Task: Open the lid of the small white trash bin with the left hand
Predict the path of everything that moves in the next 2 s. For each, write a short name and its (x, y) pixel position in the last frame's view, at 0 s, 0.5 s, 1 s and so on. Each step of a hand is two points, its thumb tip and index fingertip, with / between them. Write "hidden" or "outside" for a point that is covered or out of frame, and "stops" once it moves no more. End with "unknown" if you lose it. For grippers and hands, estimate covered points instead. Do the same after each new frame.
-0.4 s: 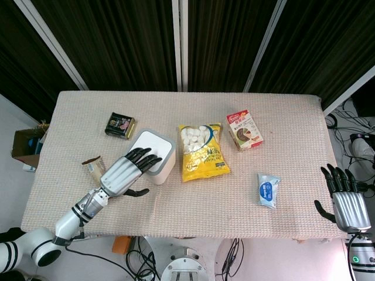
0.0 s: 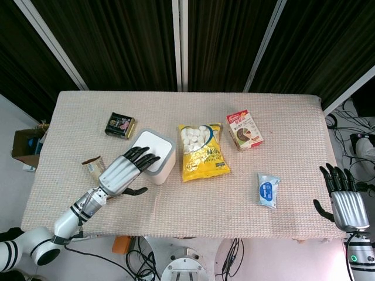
white trash bin lid: (151, 151) (151, 151) (151, 151) (157, 135) (157, 135)
left robot hand: (146, 189)/(160, 157) (146, 190)/(159, 158) (147, 188)/(159, 158) (129, 180)/(134, 143) (75, 193)/(67, 157)

